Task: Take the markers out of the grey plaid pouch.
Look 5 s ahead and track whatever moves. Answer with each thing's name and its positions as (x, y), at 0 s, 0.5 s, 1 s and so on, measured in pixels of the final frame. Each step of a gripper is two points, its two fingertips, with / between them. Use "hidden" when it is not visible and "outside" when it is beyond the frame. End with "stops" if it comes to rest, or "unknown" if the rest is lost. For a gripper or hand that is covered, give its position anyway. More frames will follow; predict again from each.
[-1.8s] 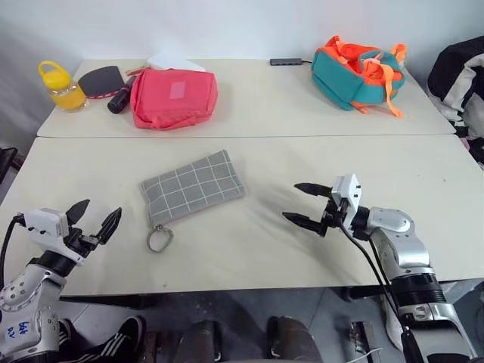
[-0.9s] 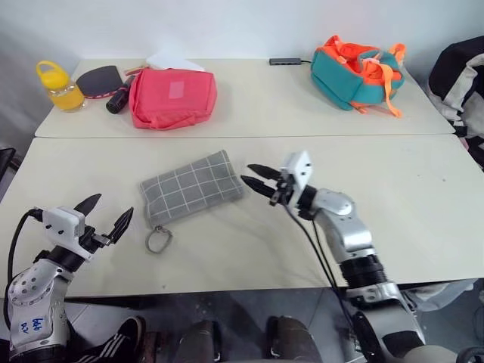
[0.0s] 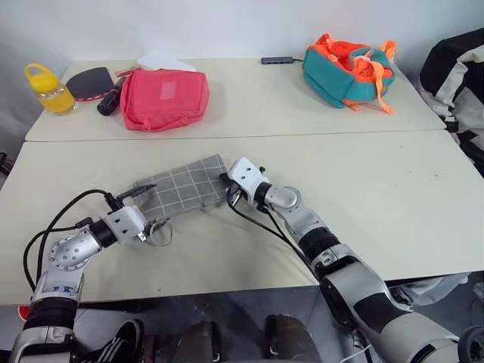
grey plaid pouch: (185, 188) (189, 182) (218, 177) (240, 175) (243, 175) (239, 176) (242, 180) (243, 181) (243, 182) (244, 183) (240, 182)
left gripper: (157, 185)/(157, 210) (167, 193)/(163, 210) (202, 193)/(196, 204) (225, 189)/(220, 198) (227, 189)/(222, 198) (224, 190)/(220, 199) (228, 194)/(224, 200) (229, 194)/(225, 199) (229, 194)/(226, 198) (230, 194)/(226, 199) (225, 194)/(222, 198)
right gripper: (220, 175)/(222, 180) (228, 168)/(224, 176) (236, 193)/(229, 209) (226, 212)/(216, 230) (217, 214)/(213, 221) (233, 209)/(232, 213) (235, 212)/(230, 222) (234, 207)/(228, 216) (231, 208)/(225, 216) (223, 218)/(221, 226) (233, 215)/(232, 218)

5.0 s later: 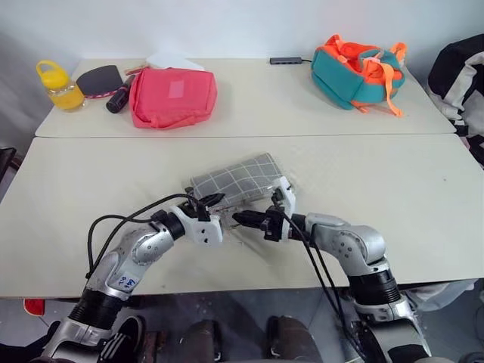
grey plaid pouch: (240, 182) (234, 183) (230, 184) (230, 180) (240, 179) (245, 180) (251, 181) (256, 182) (260, 185) (287, 193) (286, 196)
left gripper: (225, 194)/(222, 198) (217, 196)/(214, 201) (211, 198)/(207, 202) (211, 195)/(207, 201) (219, 187)/(217, 195) (226, 188)/(223, 197) (232, 189)/(229, 199) (235, 189)/(234, 200) (235, 193)/(237, 196) (264, 198)/(266, 201) (267, 195)/(269, 198)
right gripper: (233, 215)/(232, 218) (263, 200)/(262, 204) (290, 189)/(286, 194) (304, 160)/(293, 177) (247, 184)/(246, 187) (246, 186)/(244, 189) (245, 188)/(243, 192) (247, 184)/(244, 192) (250, 178)/(245, 190) (275, 185)/(269, 196) (270, 187)/(268, 197)

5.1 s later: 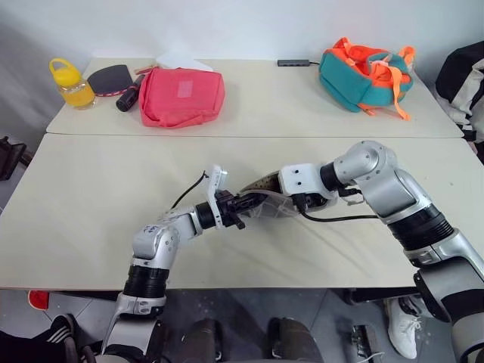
grey plaid pouch: (284, 196) (287, 198) (296, 198) (295, 194) (297, 193) (295, 192) (300, 191) (300, 192) (293, 192) (290, 190) (276, 185)
green highlighter: hidden hidden hidden hidden hidden hidden hidden hidden (302, 186) (290, 164) (350, 174)
left gripper: (266, 194)/(268, 197) (267, 197)/(269, 200) (274, 194)/(275, 197) (270, 197)/(272, 200) (273, 196)/(276, 198) (273, 195)/(275, 197) (278, 195)/(280, 197) (275, 197)/(276, 200) (269, 194)/(270, 197) (268, 191)/(269, 194) (251, 191)/(253, 193)
right gripper: (268, 188)/(266, 197) (270, 191)/(268, 200) (289, 190)/(288, 199) (281, 187)/(278, 195) (284, 182)/(280, 192) (282, 183)/(279, 192) (287, 183)/(284, 192) (284, 185)/(281, 193) (298, 178)/(297, 194) (290, 157)/(288, 174) (352, 169)/(347, 181)

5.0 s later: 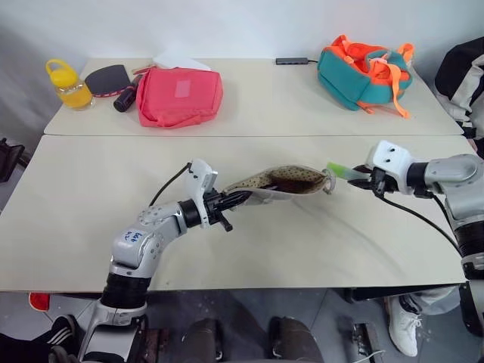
grey plaid pouch: (276, 185) (279, 185) (282, 185) (293, 193) (297, 202) (293, 208) (288, 211) (286, 212) (293, 207) (291, 199) (252, 157)
green highlighter: (350, 174) (350, 182) (349, 190) (349, 193) (349, 193) hidden (341, 191) (340, 191) hidden hidden (348, 193)
black marker with red cap: hidden hidden hidden hidden hidden hidden hidden hidden hidden (304, 191) (286, 172)
left gripper: (251, 191)/(253, 193) (255, 189)/(257, 192) (260, 188)/(261, 190) (272, 197)/(273, 200) (275, 201)/(278, 204) (272, 205)/(274, 208) (269, 208)/(271, 210) (267, 209)/(269, 211) (271, 207)/(273, 209) (267, 198)/(268, 201) (232, 168)/(234, 172)
right gripper: (352, 169)/(347, 181) (326, 171)/(323, 182) (301, 174)/(299, 183) (284, 183)/(281, 192) (295, 188)/(292, 197) (287, 195)/(284, 204) (276, 203)/(274, 212) (273, 206)/(272, 214) (284, 198)/(281, 206) (309, 184)/(307, 195) (298, 169)/(296, 182)

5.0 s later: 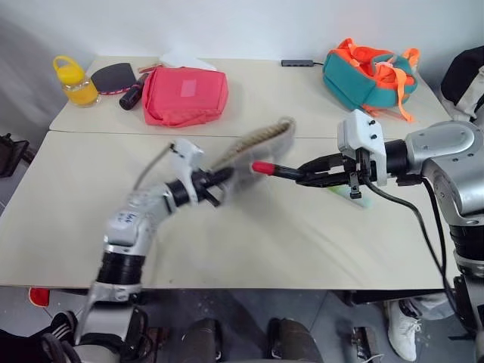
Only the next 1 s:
grey plaid pouch: (252, 157) (235, 161) (236, 167)
black marker with red cap: (286, 172) (301, 193) (304, 197)
left gripper: (232, 168)/(234, 172) (219, 172)/(220, 179) (197, 187)/(212, 201)
right gripper: (298, 169)/(296, 182) (310, 190)/(305, 198) (328, 180)/(314, 201)

